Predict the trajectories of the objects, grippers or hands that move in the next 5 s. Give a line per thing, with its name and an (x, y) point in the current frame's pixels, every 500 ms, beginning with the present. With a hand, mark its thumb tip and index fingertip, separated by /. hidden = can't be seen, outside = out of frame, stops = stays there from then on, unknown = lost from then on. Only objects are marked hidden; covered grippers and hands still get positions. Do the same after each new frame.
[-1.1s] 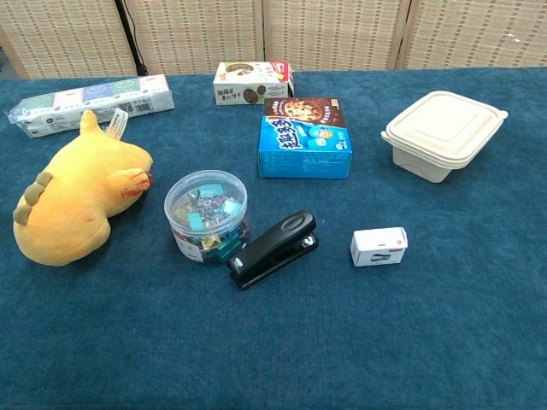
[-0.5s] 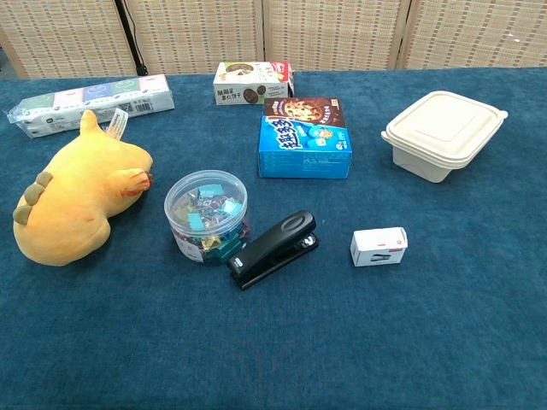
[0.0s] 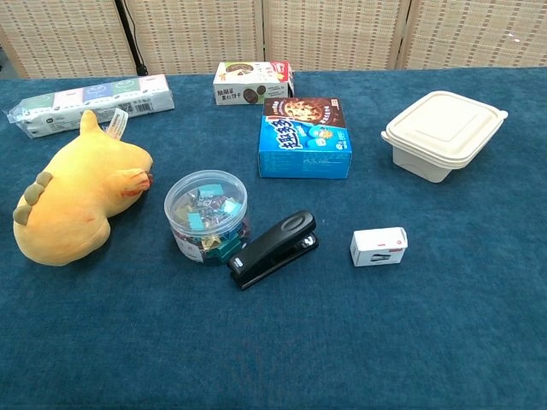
yellow plush dinosaur: (80, 192) (80, 192) (80, 192) (81, 190) (83, 184) (82, 185) (85, 190) (90, 190) (96, 173) (90, 179) (87, 191)
five-fingered robot hand: outside (14, 200)/(101, 130) (50, 243)/(154, 167) (89, 242)/(169, 174) (124, 213)/(179, 155) (98, 183)/(164, 118) (84, 195)/(157, 127) (95, 226)/(159, 166) (122, 184)/(162, 136) (95, 186)/(156, 126) (89, 211)/(162, 145)

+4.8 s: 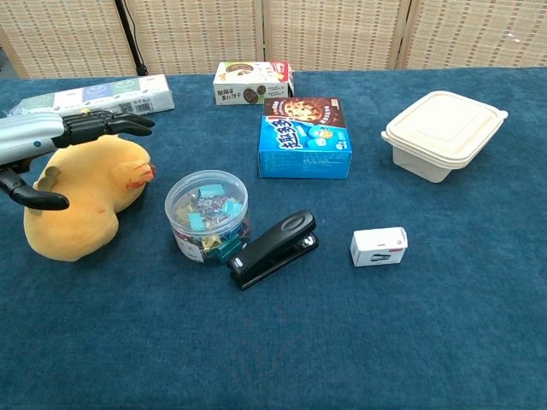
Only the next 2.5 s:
yellow plush dinosaur: (86, 191) (89, 190) (85, 167) (90, 189) (85, 191) (82, 192)
five-fingered robot hand: (67, 203)/(151, 132) (121, 224)/(178, 165) (128, 160)/(157, 114) (87, 124)/(142, 67) outside outside

